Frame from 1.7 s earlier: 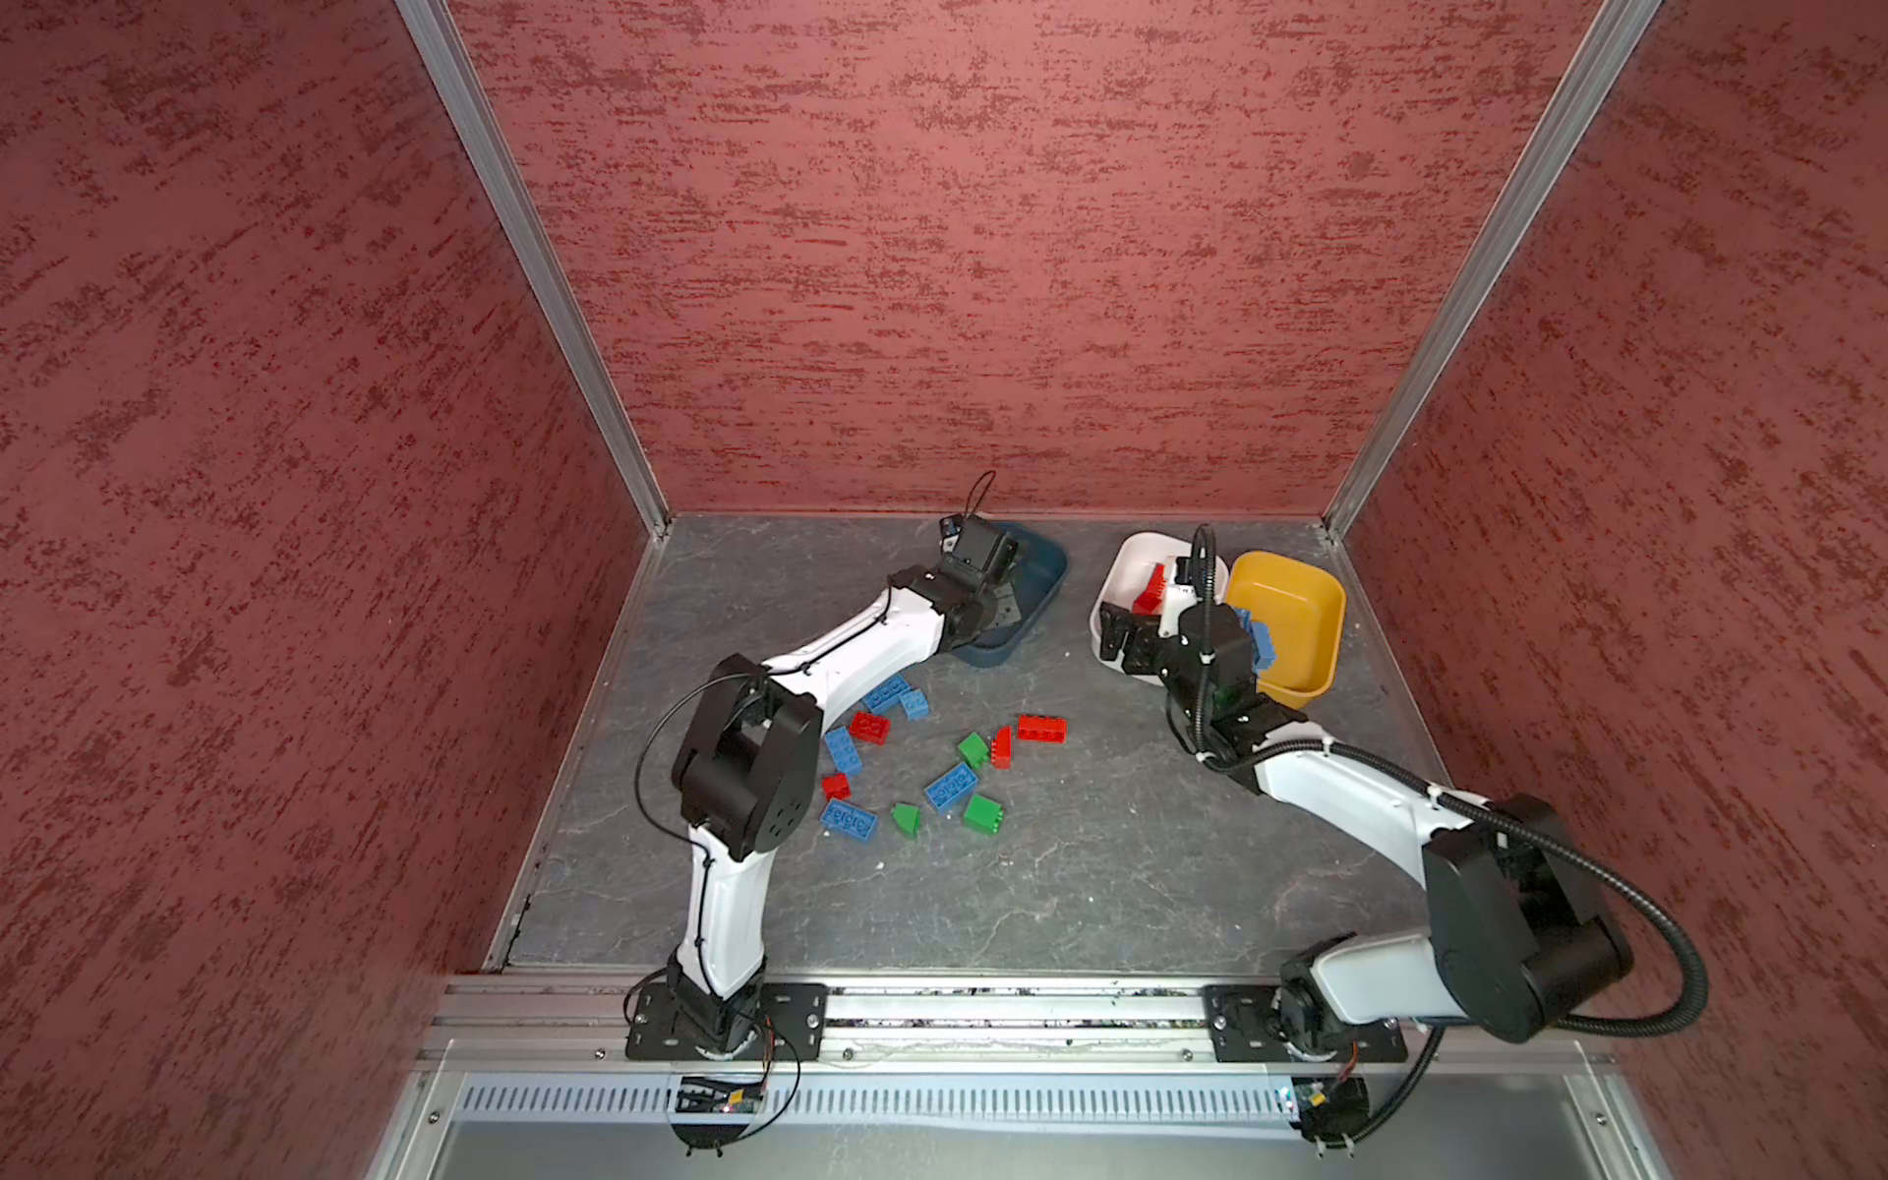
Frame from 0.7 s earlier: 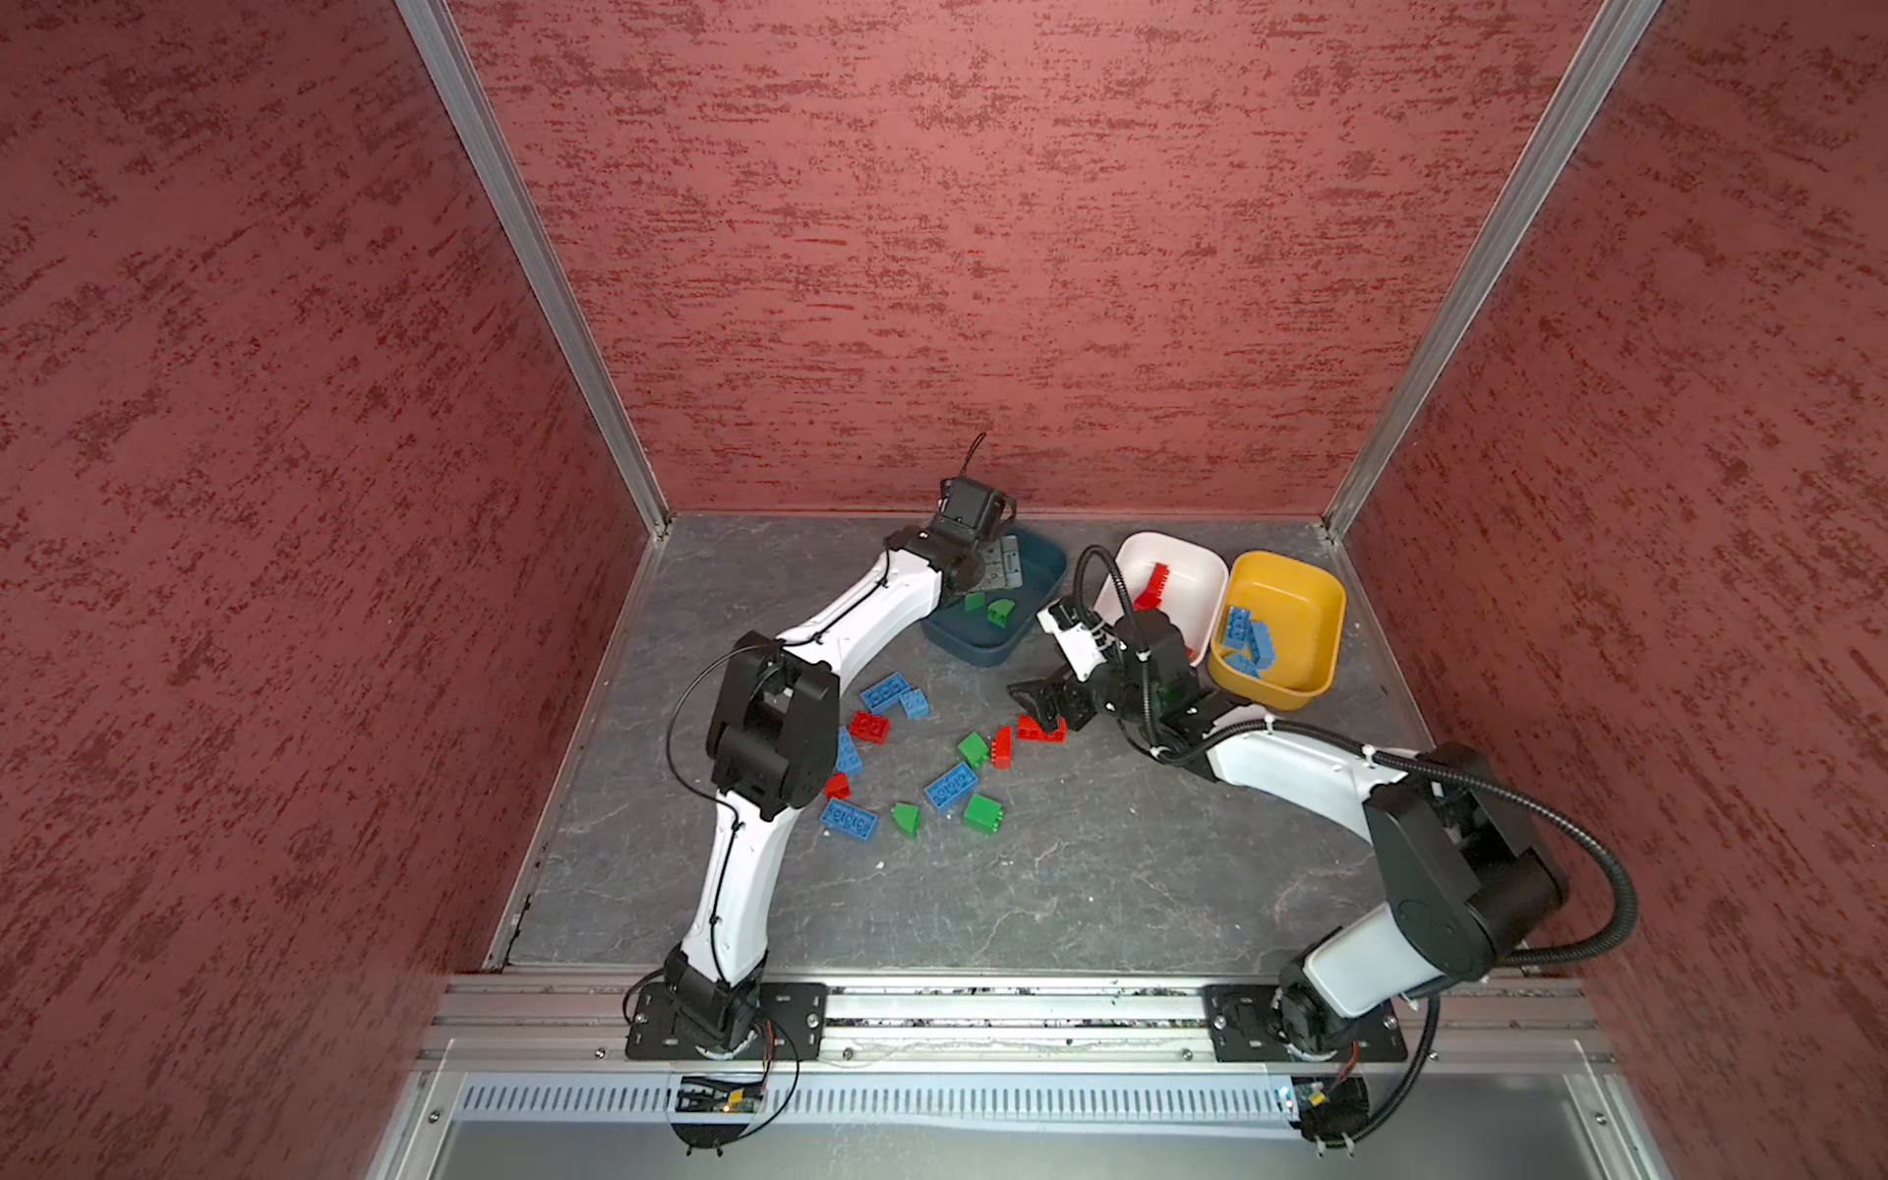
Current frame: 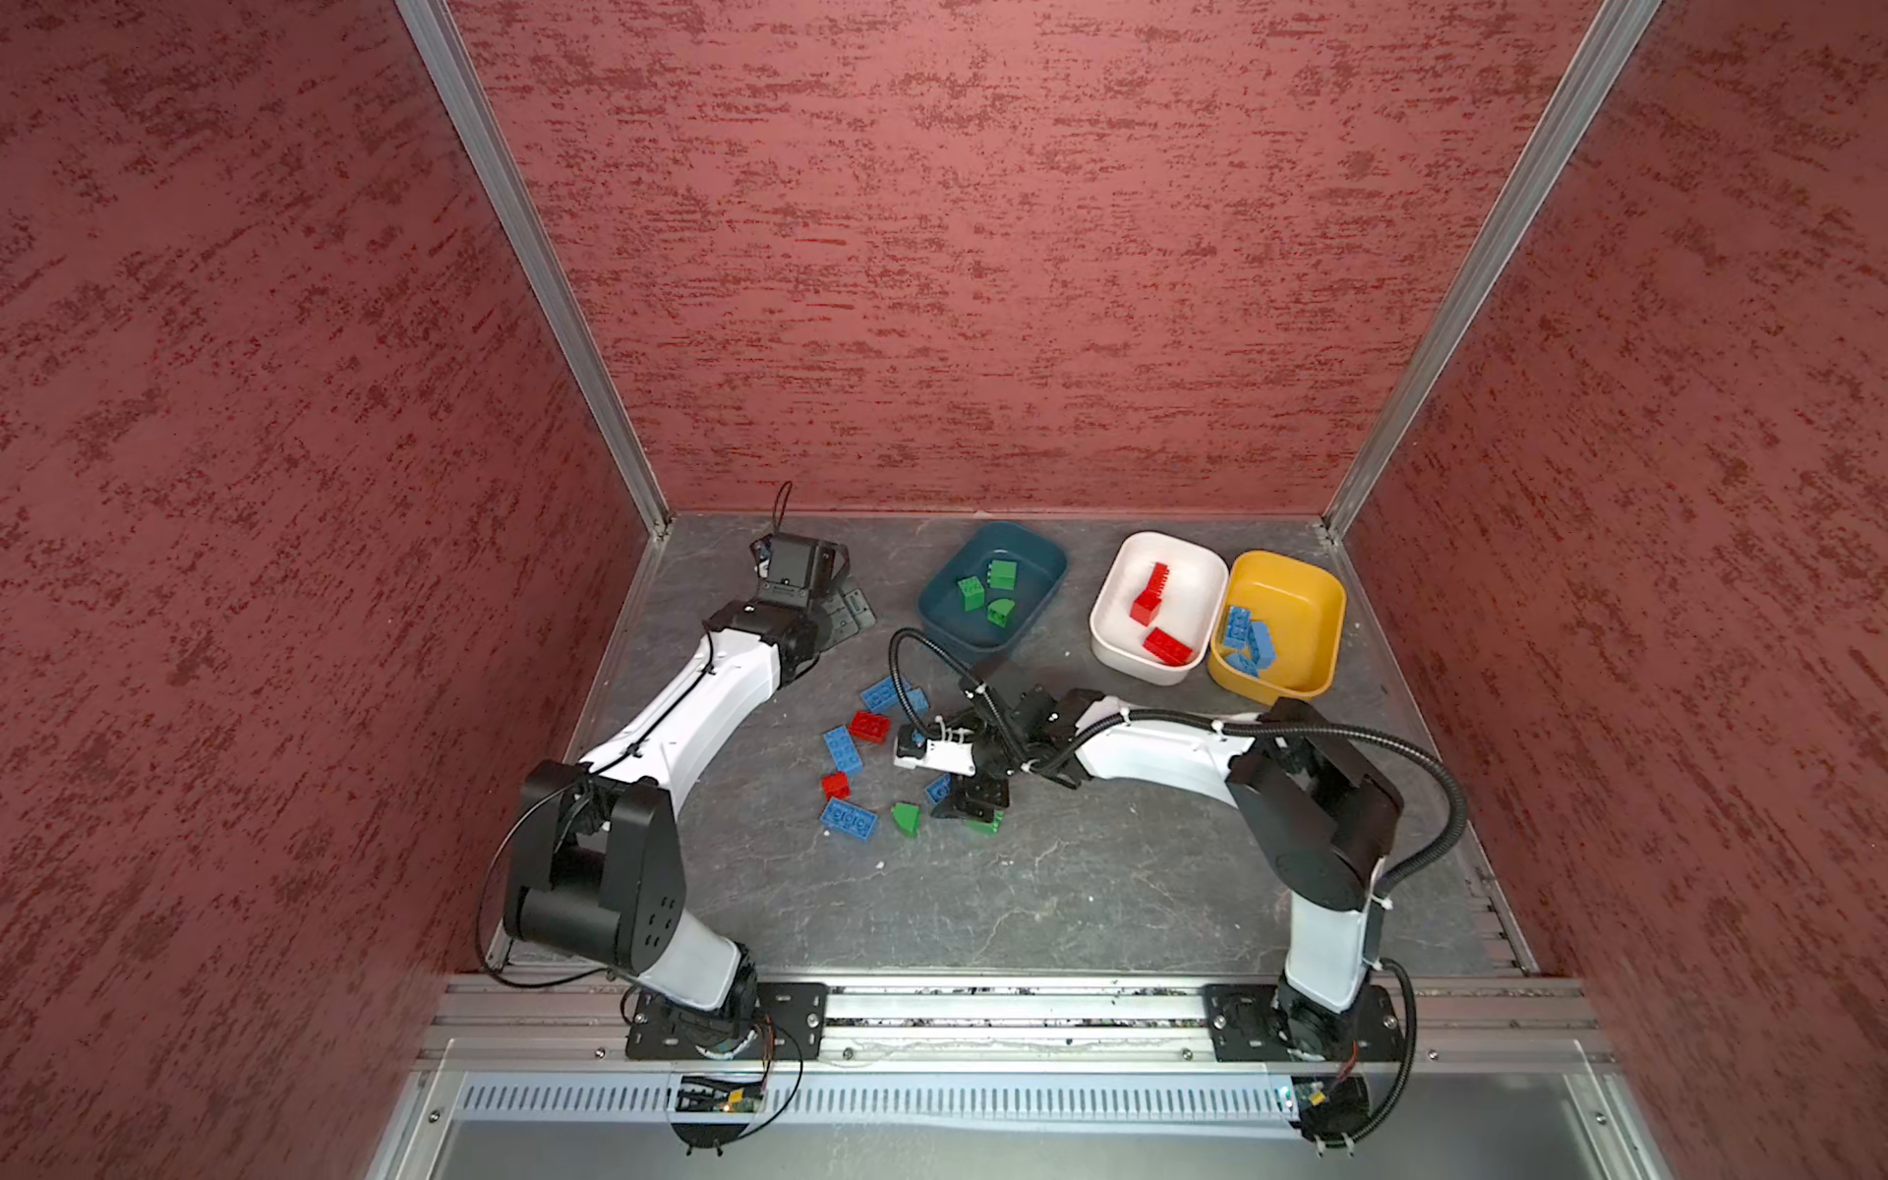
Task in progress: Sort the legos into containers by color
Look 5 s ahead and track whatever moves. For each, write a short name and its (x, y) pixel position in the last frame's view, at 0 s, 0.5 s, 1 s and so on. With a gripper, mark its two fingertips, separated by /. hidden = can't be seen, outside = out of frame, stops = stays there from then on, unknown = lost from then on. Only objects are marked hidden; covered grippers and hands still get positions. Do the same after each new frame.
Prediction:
long blue brick: (950, 785) (952, 787) (1059, 674) (1244, 630) (1276, 637) (1272, 657) stops
robot's left gripper: (792, 639)/(855, 605) (790, 651)/(850, 613) (838, 639)/(901, 610) (878, 629)/(943, 611) (872, 655)/(938, 637) (886, 682)/(953, 666) (939, 709)/(1007, 709) (1008, 702)/(1054, 730) (1028, 715)/(1050, 745) (1050, 718)/(1060, 728) (1135, 612)/(1147, 617)
robot's right gripper: (936, 814)/(937, 757) (948, 803)/(947, 780) (1027, 688)/(1040, 670) (1241, 621)/(1262, 625) (1284, 617)/(1303, 627) (1267, 609)/(1303, 626) (1257, 610)/(1311, 645) (1269, 588)/(1321, 625) (1266, 589)/(1318, 626) (1248, 590)/(1298, 624) (1222, 593)/(1271, 624)

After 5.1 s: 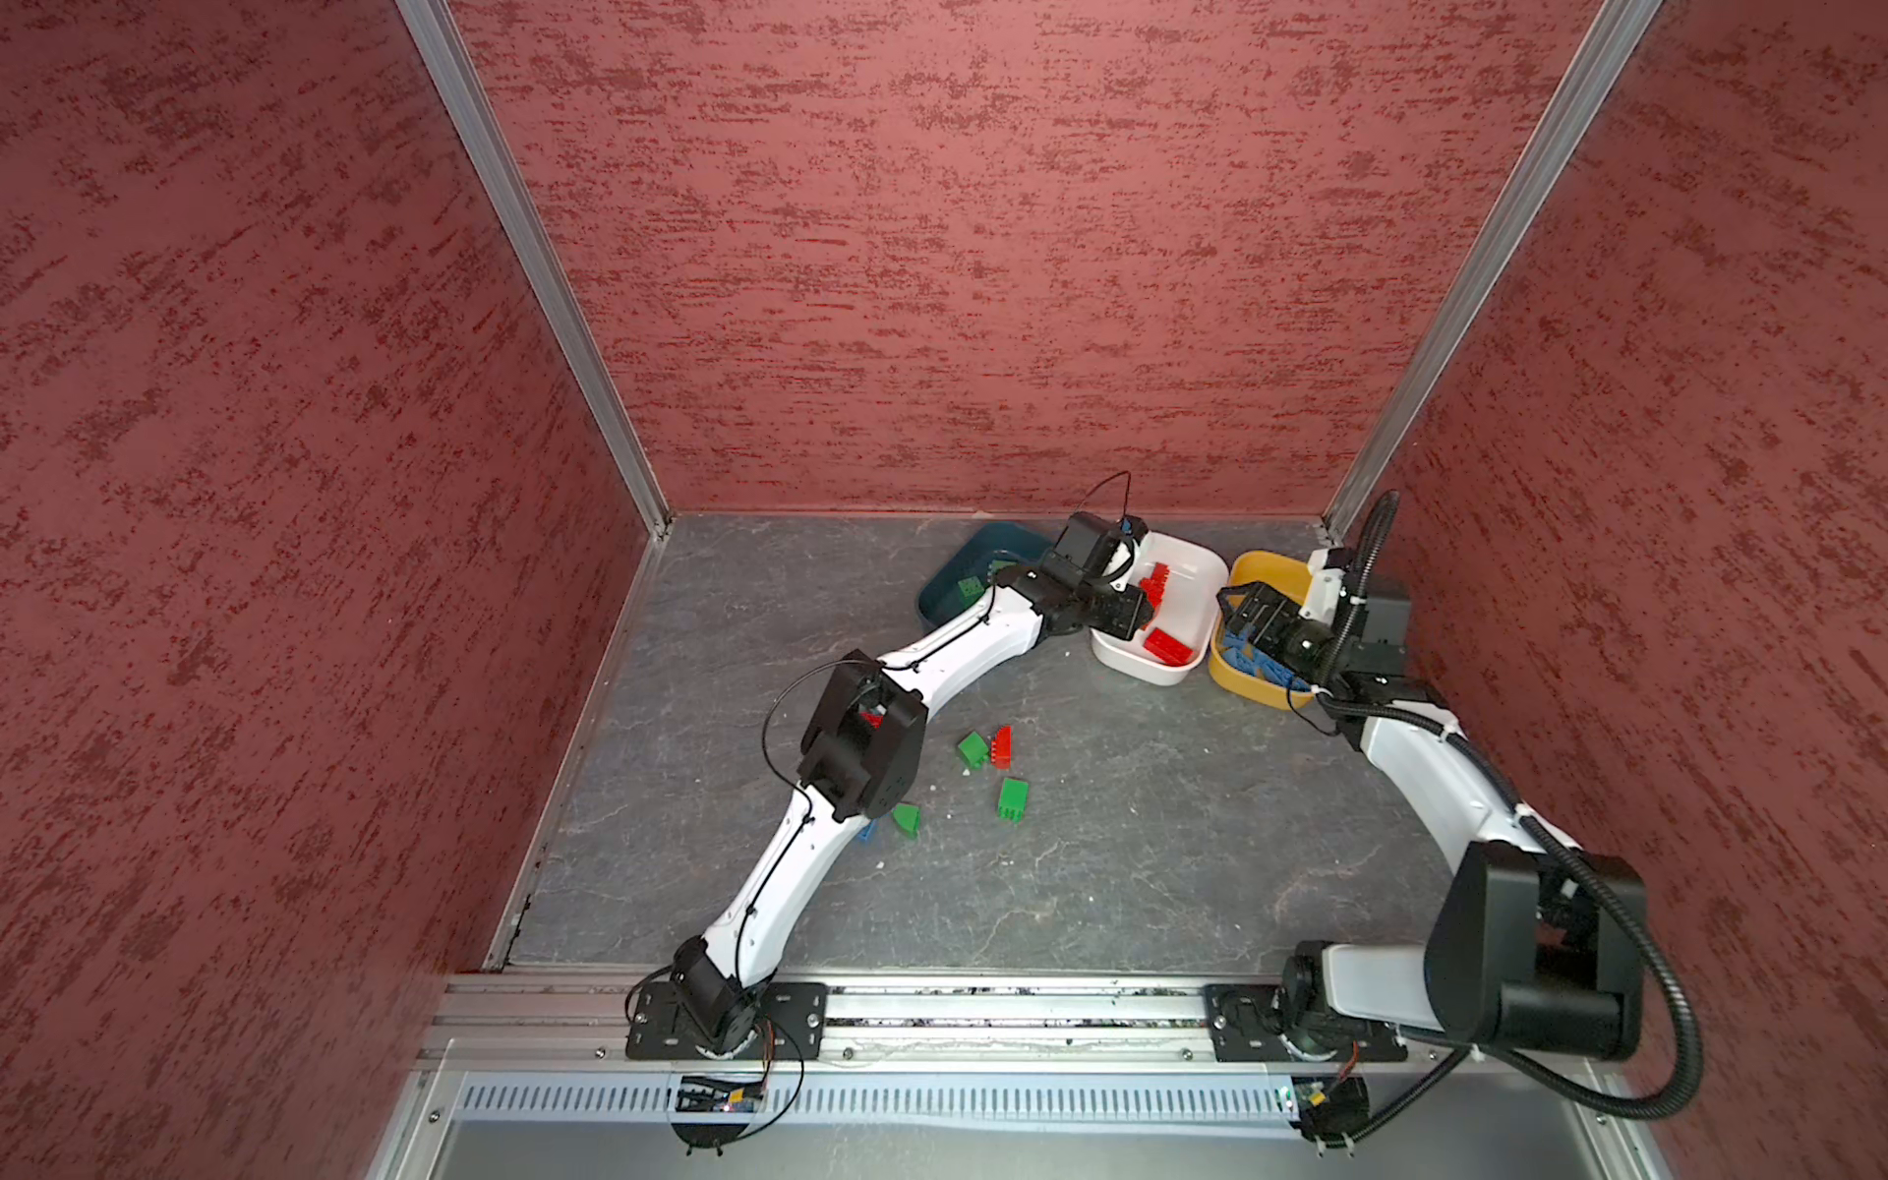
green rectangular brick: (1012, 796) (1012, 796) (1012, 796) (1012, 796) hidden hidden hidden hidden hidden hidden (956, 625)
robot's left gripper: (1138, 608)/(1151, 613) (1096, 587)/(1150, 593) (1022, 671)/(1092, 682) (974, 775)/(1044, 802) (980, 794)/(1033, 807) (995, 809)/(1027, 818) (1004, 810)/(1028, 817) (989, 698)/(1012, 700) (975, 594)/(996, 593) (958, 580)/(982, 578) (929, 587)/(984, 577)
robot's right gripper: (1221, 593)/(1270, 624) (1200, 600)/(1248, 630) (1150, 630)/(1199, 661) (1147, 621)/(1194, 654) (1146, 621)/(1193, 654) (1143, 622)/(1190, 655) (1130, 610)/(1177, 642) (1092, 618)/(1141, 642) (1032, 670)/(1084, 671) (994, 718)/(1037, 714) (992, 742)/(1019, 736)

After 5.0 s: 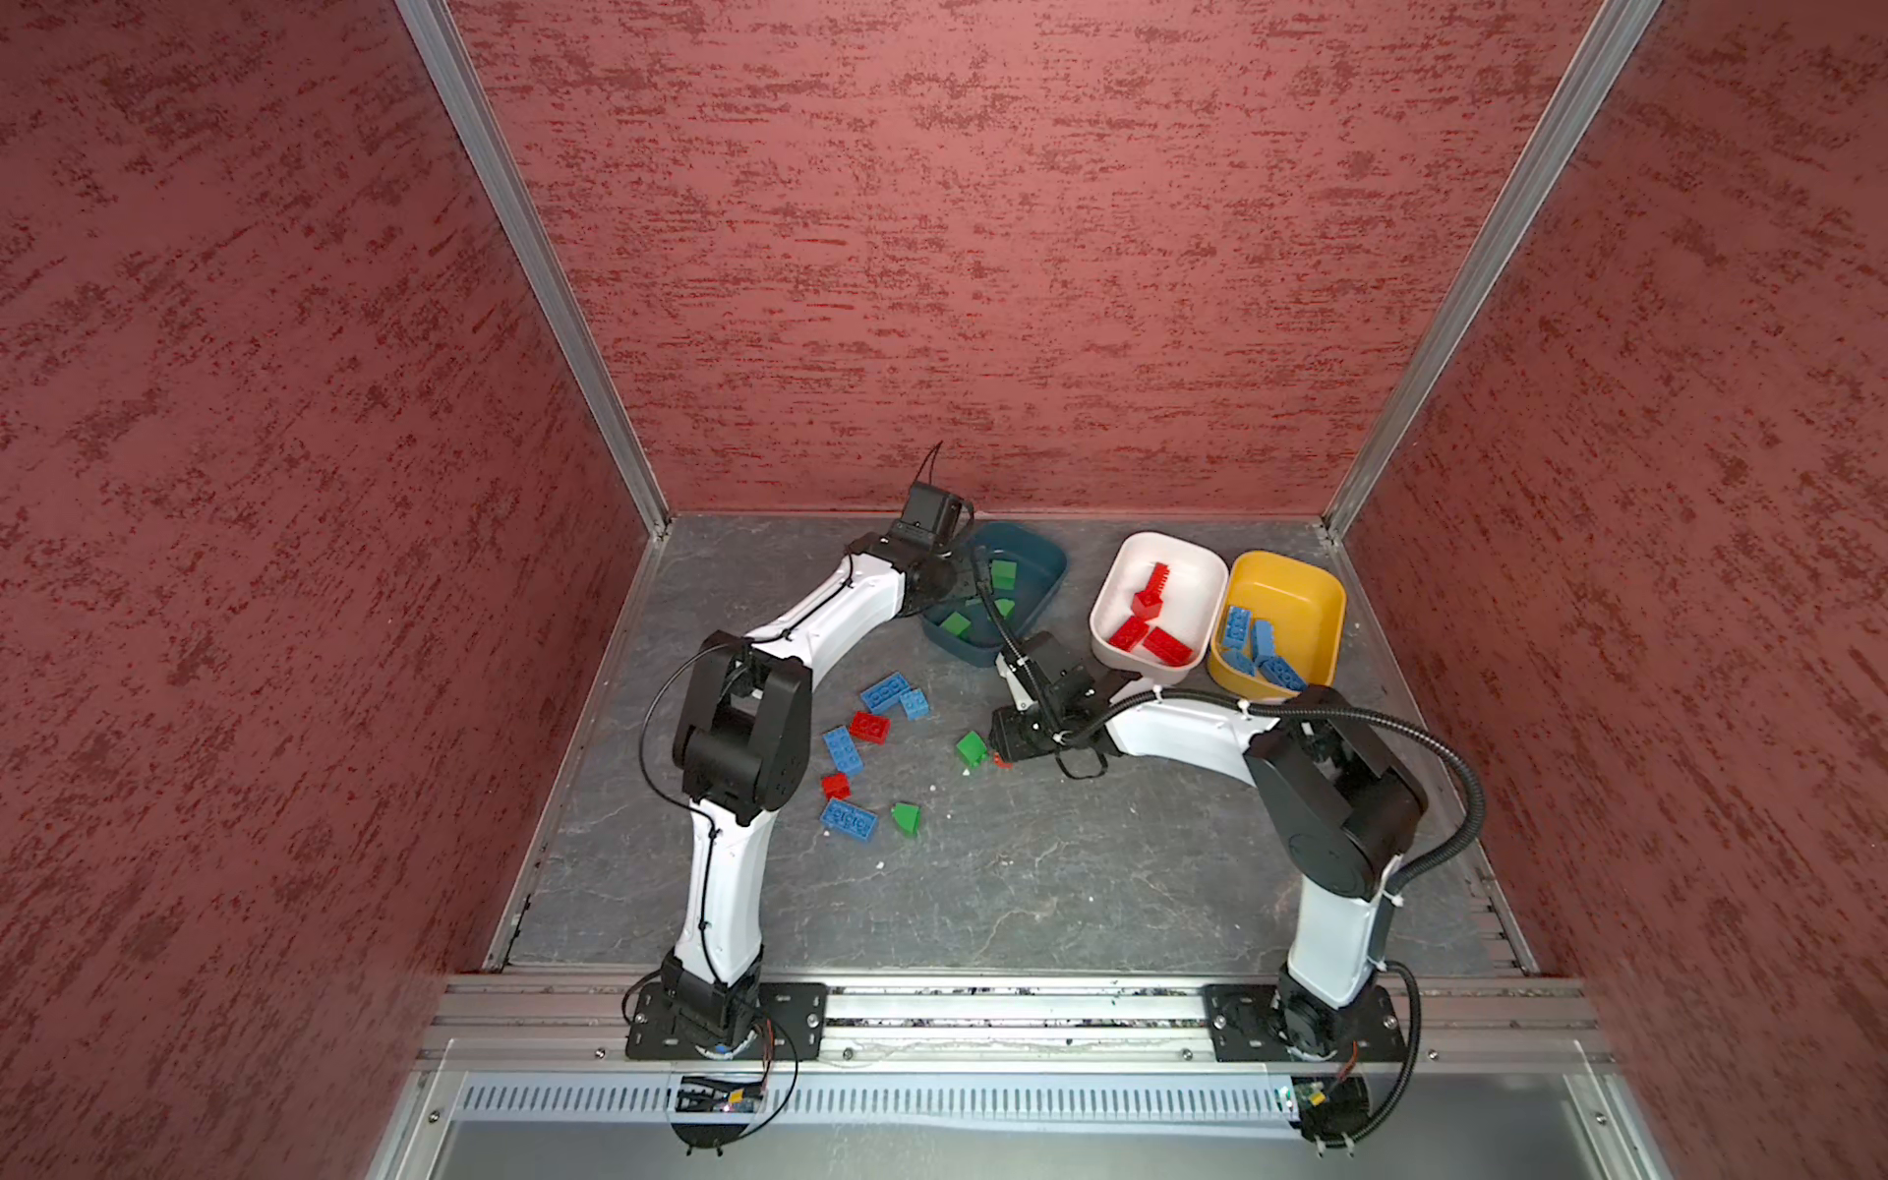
small red brick: (1000, 746) hidden hidden hidden hidden (1180, 614) (1183, 611) hidden hidden hidden hidden
robot's left gripper: (929, 587)/(984, 577) (910, 588)/(972, 574) (890, 609)/(954, 592) (892, 648)/(958, 631) (921, 683)/(989, 669) (937, 743)/(1005, 737) (947, 748)/(993, 744) (959, 751)/(988, 749) (967, 751)/(989, 750) (986, 682)/(1008, 679) (995, 572)/(1014, 566)
robot's right gripper: (992, 742)/(1019, 736) (985, 751)/(1011, 742) (1014, 755)/(1028, 749) (1080, 665)/(1094, 666) (1163, 589)/(1178, 592) (1176, 578)/(1203, 579) (1146, 566)/(1212, 571) (1182, 575)/(1253, 590) (1169, 577)/(1236, 592) (1138, 578)/(1195, 591) (1143, 567)/(1198, 583)

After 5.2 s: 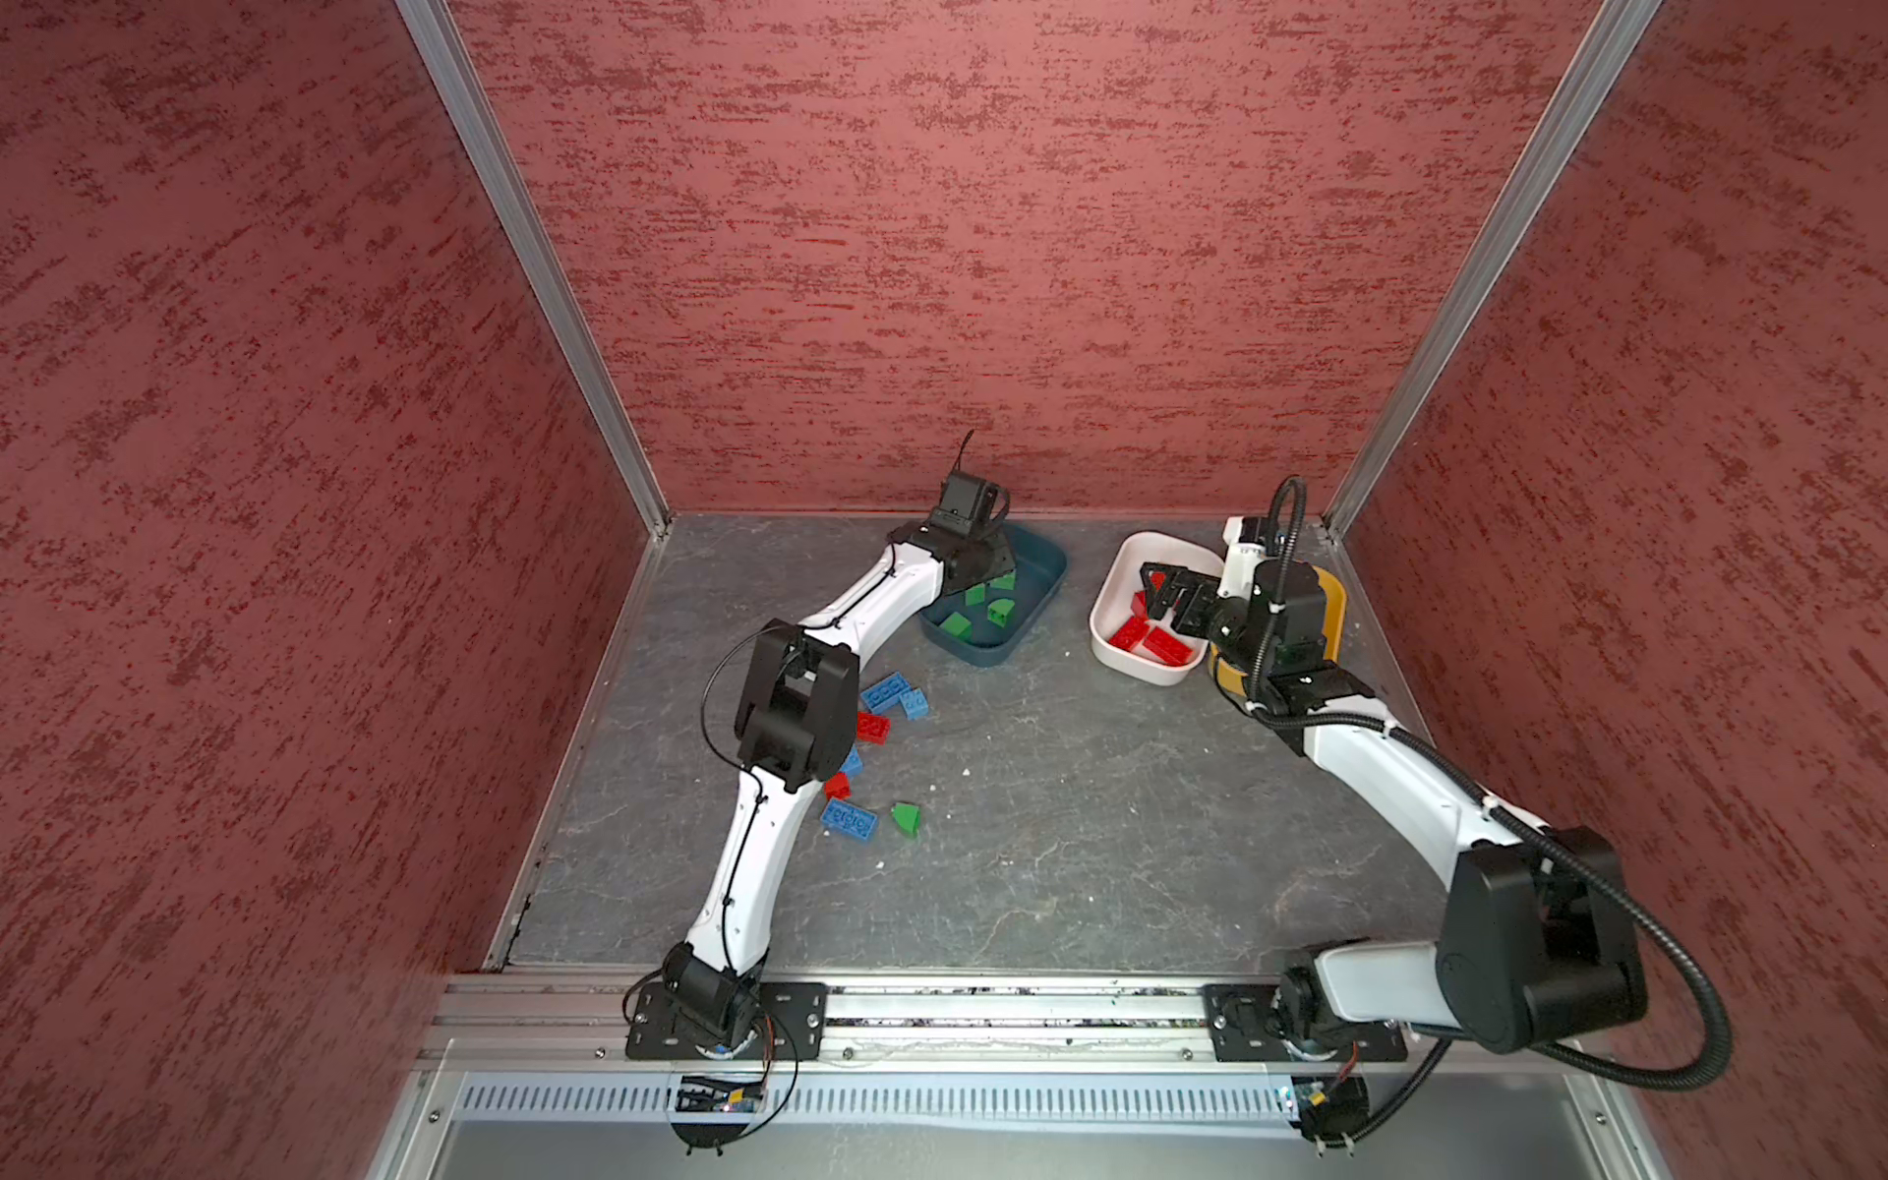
long blue brick: (885, 693) (885, 693) (885, 693) (885, 693) hidden hidden hidden hidden (1007, 634) (1073, 618) (1273, 609)
robot's left gripper: (990, 561)/(1008, 555) (1003, 547)/(1029, 535) (977, 579)/(1032, 560) (875, 625)/(940, 645) (852, 676)/(898, 700) (862, 692)/(893, 710) (885, 698)/(902, 706) (955, 647)/(970, 657) (996, 639)/(1009, 654) (970, 609)/(1020, 651) (862, 630)/(927, 629)
robot's right gripper: (1146, 567)/(1203, 581) (1142, 581)/(1199, 594) (1089, 603)/(1145, 604) (1076, 596)/(1138, 598) (1082, 581)/(1146, 587) (1087, 586)/(1151, 592) (1082, 586)/(1146, 592) (1020, 609)/(1052, 615) (1000, 621)/(1010, 624) (1080, 592)/(1088, 596) (1297, 596)/(1310, 605)

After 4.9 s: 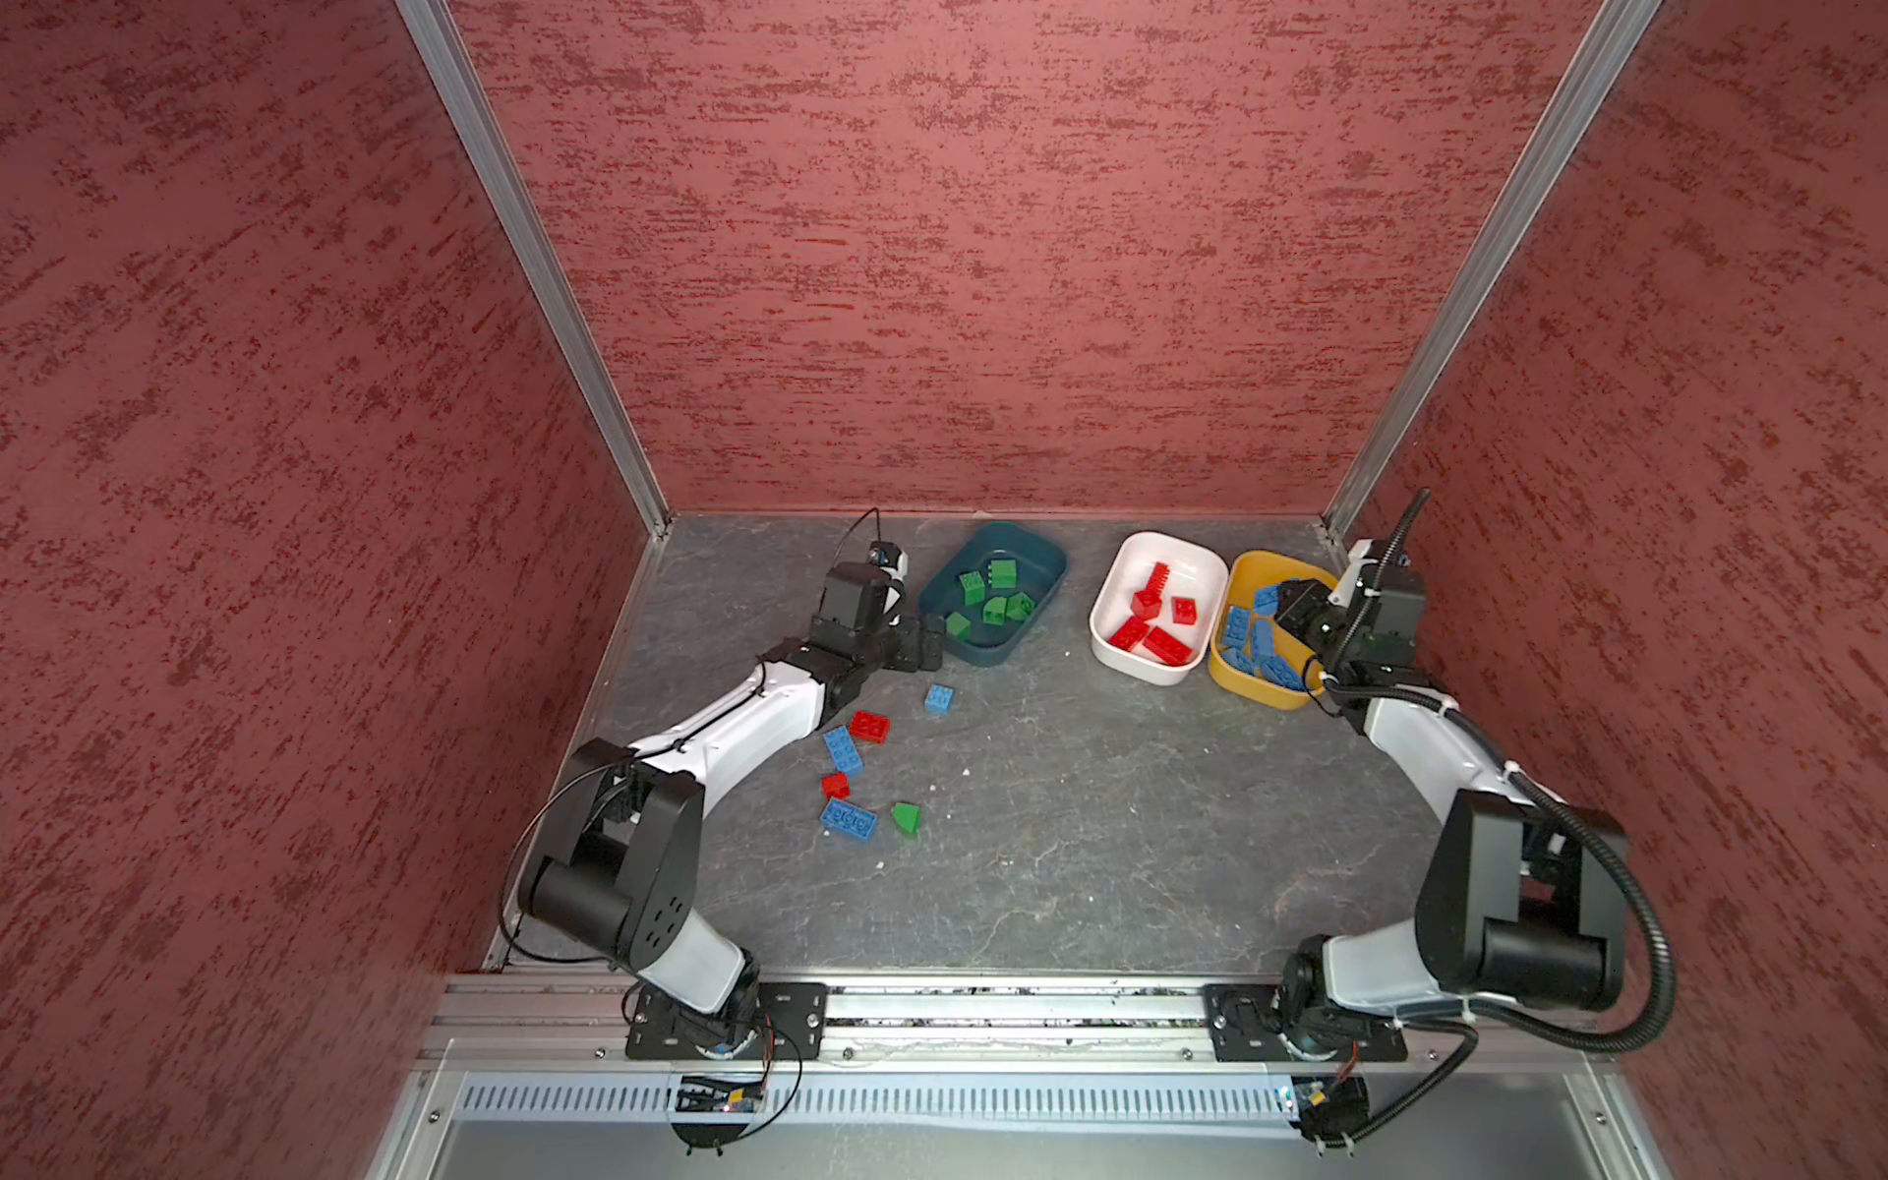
long blue brick: (1269, 602) (1292, 640) (1289, 631) (1289, 631) (1289, 631) hidden hidden hidden (1289, 631) stops
chunky red brick: (867, 726) (867, 726) (867, 726) (897, 737) (915, 732) hidden (1139, 593) (1166, 626) hidden (1168, 631) (1168, 631)
robot's left gripper: (879, 620)/(944, 629) (842, 673)/(907, 658) (854, 709)/(908, 703) (880, 739)/(925, 743) (910, 724)/(942, 728) (1024, 629)/(1056, 632) (1111, 588)/(1140, 587) (1122, 590)/(1172, 588) (992, 590)/(1056, 585) (847, 646)/(910, 619) (784, 735)/(840, 690)
robot's right gripper: (1279, 586)/(1291, 594) (1293, 591)/(1331, 613) (1278, 582)/(1341, 615) (1277, 587)/(1339, 620) (1276, 592)/(1339, 626) (1230, 596)/(1289, 623) (1203, 597)/(1260, 621) (1190, 601)/(1247, 624) (1061, 648)/(1115, 636) (935, 723)/(968, 680) (928, 720)/(955, 682)

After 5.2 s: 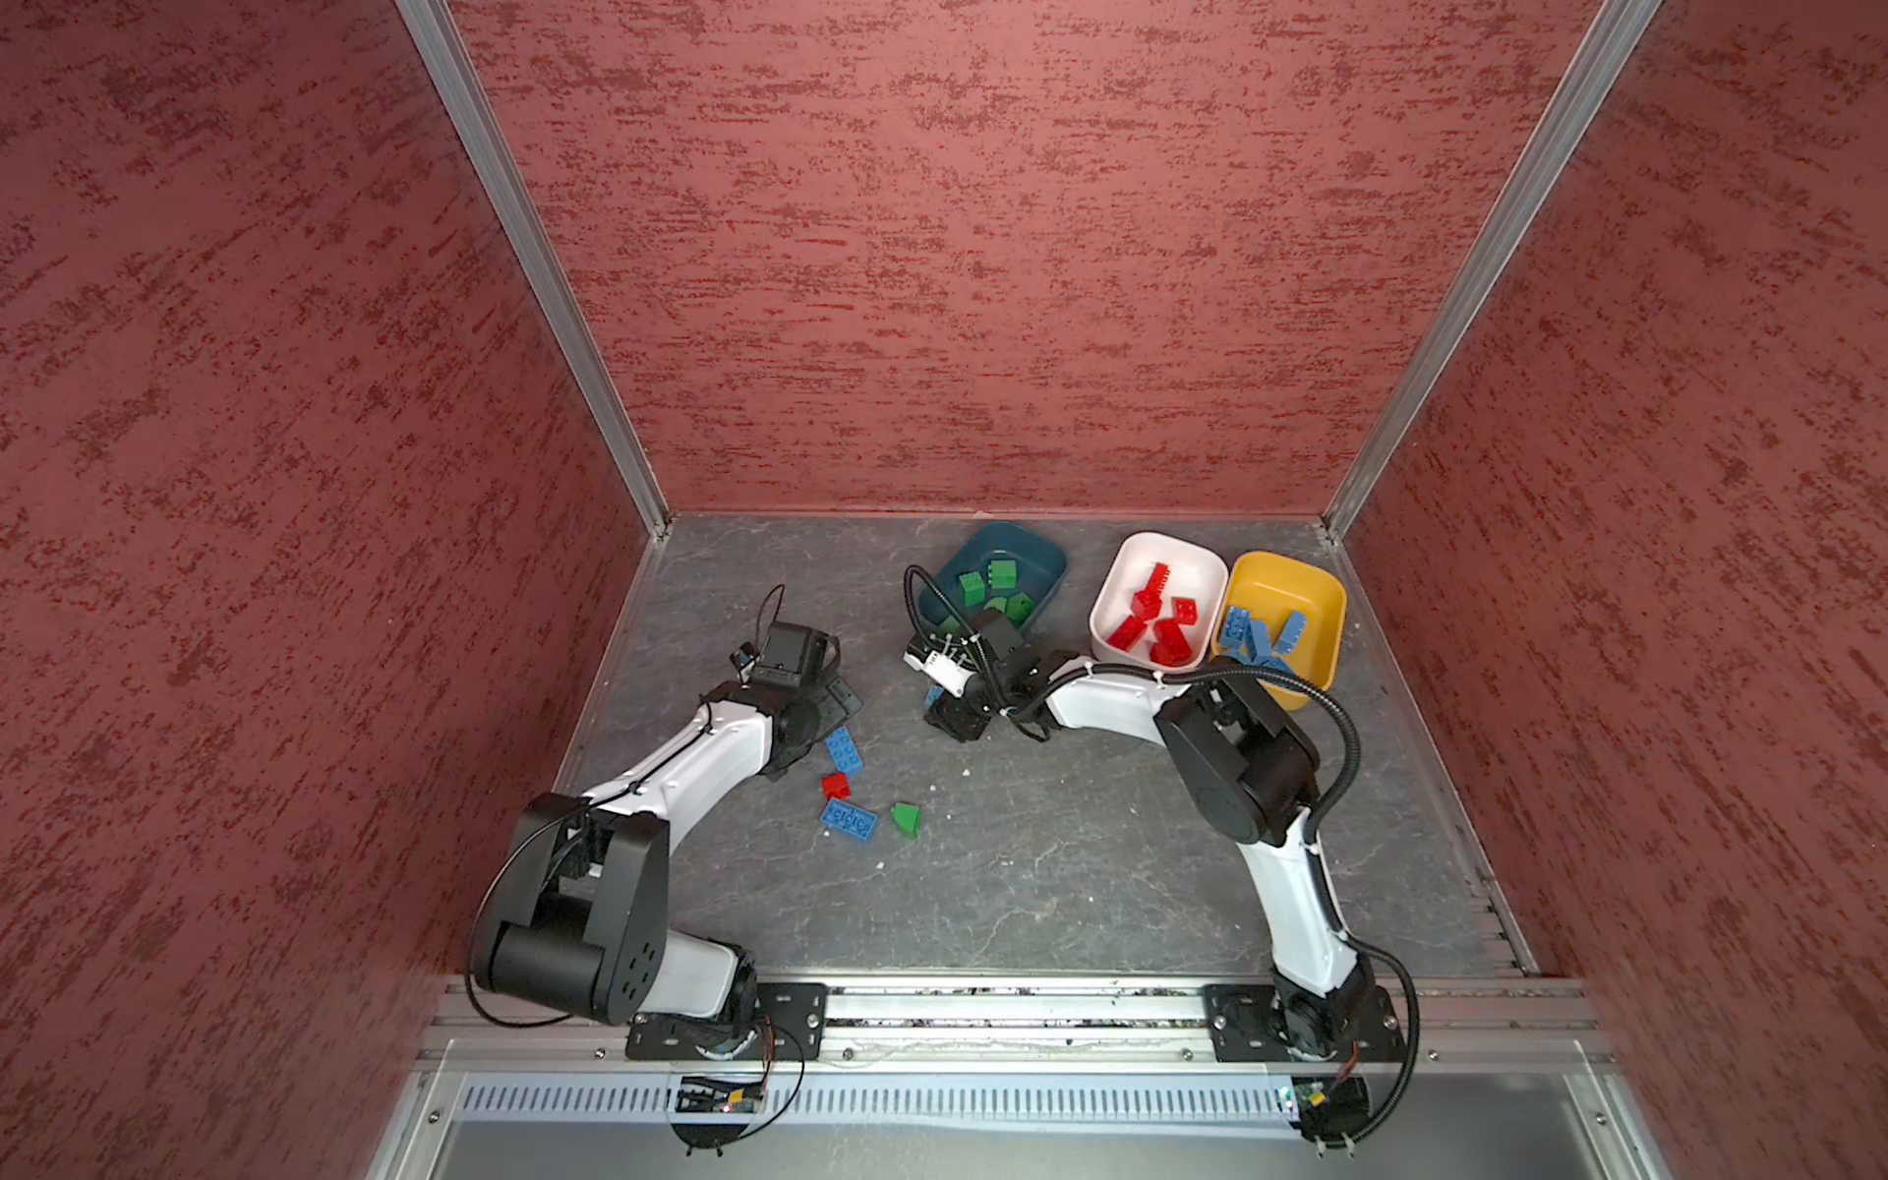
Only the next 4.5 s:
small blue brick: (938, 699) (938, 704) (938, 708) hidden (1106, 617) hidden hidden (1254, 646) stops
blue rectangular brick: (844, 749) (844, 749) (844, 749) (844, 749) (907, 744) (964, 740) (997, 737) (997, 737) hidden hidden
robot's left gripper: (786, 749)/(841, 702) (813, 760)/(870, 717) (821, 763)/(879, 722) (817, 757)/(875, 719) (893, 746)/(955, 720) (977, 727)/(1039, 706) (877, 717)/(943, 690) (826, 766)/(889, 727) (823, 766)/(889, 730) (839, 758)/(909, 733)
robot's right gripper: (928, 720)/(949, 689) (950, 730)/(960, 713) (926, 699)/(950, 666) (926, 711)/(939, 696) (1068, 628)/(1086, 618) (1244, 606)/(1266, 612) (1172, 614)/(1225, 621) (993, 700)/(1043, 692) (973, 734)/(1014, 720) (987, 746)/(1010, 735)

